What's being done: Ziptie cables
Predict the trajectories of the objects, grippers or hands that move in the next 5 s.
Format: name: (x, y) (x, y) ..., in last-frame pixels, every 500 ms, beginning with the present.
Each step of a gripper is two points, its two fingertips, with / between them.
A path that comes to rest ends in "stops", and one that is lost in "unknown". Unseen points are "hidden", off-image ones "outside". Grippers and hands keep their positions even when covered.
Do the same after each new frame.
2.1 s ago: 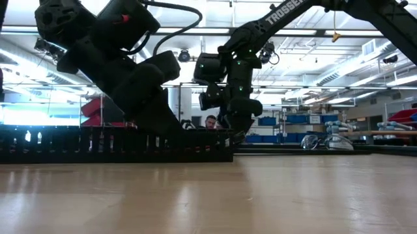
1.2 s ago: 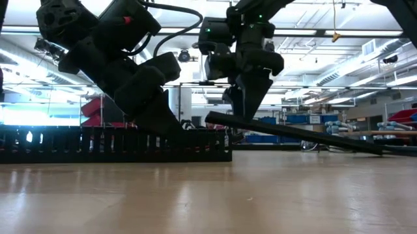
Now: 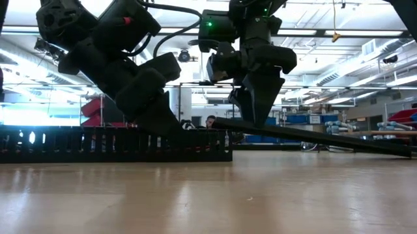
long black duct cover: (313, 137) (309, 138) (309, 140) (304, 140) (302, 137) (302, 136) (301, 137) (300, 138) (300, 138) (298, 137) (297, 136)
robot's left gripper: (185, 144)/(188, 144) (185, 144)/(189, 144) (186, 143)/(189, 143) (187, 143)/(190, 143) (190, 140)/(194, 140) (192, 138)/(195, 138) (189, 141)/(192, 141) stops
robot's right gripper: (255, 124)/(246, 131) (253, 130)/(245, 136) (250, 131)/(241, 137) (246, 130)/(237, 136) (246, 130)/(235, 136) (231, 119)/(220, 125) (226, 103)/(215, 108) (211, 105)/(211, 105) (209, 110)/(209, 110) (211, 116)/(211, 116) (211, 120)/(211, 120)

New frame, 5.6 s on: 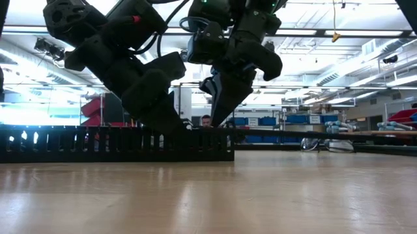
robot's left gripper: (189, 141)/(192, 141) (189, 140)/(193, 140) (188, 141)/(192, 142) (188, 141)/(192, 141) (182, 146)/(184, 150) (171, 156)/(174, 158) (173, 155)/(175, 156) (173, 155)/(175, 156) (168, 157)/(169, 159) (173, 155)/(173, 156) (174, 155)/(173, 153)
robot's right gripper: (210, 122)/(210, 122) (200, 115)/(200, 115) (203, 125)/(203, 125) (196, 125)/(196, 125) (204, 129)/(204, 129) (204, 129)/(204, 129) (188, 133)/(188, 133) (181, 132)/(181, 132) (190, 132)/(190, 132) stops

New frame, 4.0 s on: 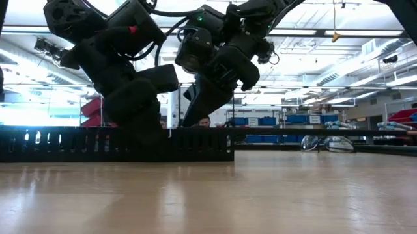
robot's left gripper: (168, 157)/(169, 159) (173, 155)/(173, 156) (174, 155)/(173, 153) (160, 155)/(155, 161) (152, 132)/(145, 135) (177, 116)/(177, 110) (170, 122)/(165, 121) (165, 126)/(159, 130) (166, 126)/(161, 131) (164, 132)/(161, 140) (163, 135)/(159, 140)

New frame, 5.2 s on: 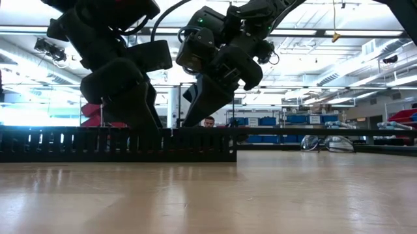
long black duct cover: (293, 131) (291, 131) (289, 131) (288, 131) (287, 131) (281, 131) stops
robot's left gripper: (163, 135)/(159, 140) (163, 135)/(160, 139) (163, 136)/(160, 139) (163, 136)/(160, 138) (162, 136)/(159, 139) (162, 136)/(160, 139) (161, 137)/(159, 139) (160, 137)/(158, 140) (158, 139)/(155, 142) (147, 144)/(143, 150) (140, 148)/(136, 153)
robot's right gripper: (189, 130)/(189, 130) (186, 128)/(186, 128) (178, 123)/(178, 123) (169, 124)/(169, 124) (166, 133)/(166, 133) (163, 108)/(163, 108) (181, 109)/(181, 109) (195, 121)/(195, 121) (197, 131)/(197, 131) stops

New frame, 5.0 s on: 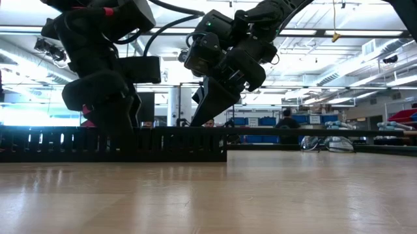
black slotted cable duct: (113, 144) (116, 143) (117, 144) (118, 144) (119, 144) (120, 144) (122, 144) (123, 142) (125, 141) (126, 139) (127, 143)
long black duct cover: (279, 131) (272, 131) (269, 131) (269, 131) (268, 131) (264, 131) (259, 131) (255, 131) stops
robot's left gripper: (140, 148)/(136, 153) (145, 146)/(143, 149) (148, 145)/(144, 149) (134, 152)/(124, 156) (126, 154)/(117, 160) (129, 153)/(124, 157) (132, 153)/(126, 156) (134, 151)/(130, 155) (138, 150)/(136, 153) (143, 148)/(142, 150) (147, 147)/(146, 149)
robot's right gripper: (198, 133)/(198, 133) (188, 128)/(188, 128) (182, 139)/(182, 139) (190, 143)/(190, 143) (191, 143)/(191, 143) (192, 143)/(192, 143) (174, 131)/(174, 131) (203, 100)/(203, 100) (219, 126)/(219, 126) (207, 124)/(207, 124) (205, 137)/(205, 137)

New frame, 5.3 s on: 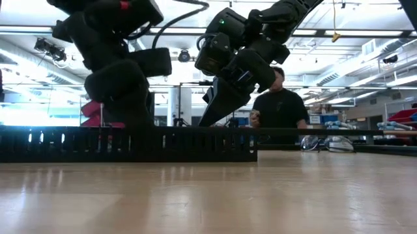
black slotted cable duct: (129, 144) (130, 144) (128, 144) (126, 144) (125, 144) (125, 144) (126, 144) (130, 138) (136, 139) (139, 143) (141, 144)
long black duct cover: (257, 131) (261, 131) (264, 131) (266, 131) (267, 131) (267, 131) (260, 131) (252, 129) (253, 128) (260, 130) (263, 131)
robot's left gripper: (158, 139)/(156, 141) (129, 138)/(116, 145) (124, 140)/(112, 147) (130, 139)/(121, 144) (128, 141)/(119, 145) (127, 141)/(119, 145) (128, 140)/(120, 144) (143, 136)/(146, 136) (152, 138)/(157, 138) (158, 139)/(163, 138) (165, 135)/(167, 136)
robot's right gripper: (208, 139)/(208, 139) (211, 140)/(211, 140) (211, 141)/(211, 141) (202, 139)/(202, 139) (201, 139)/(201, 139) (200, 137)/(200, 137) (196, 92)/(195, 93) (208, 113)/(208, 113) (200, 107)/(200, 107) (210, 126)/(210, 126) (218, 131)/(218, 131)

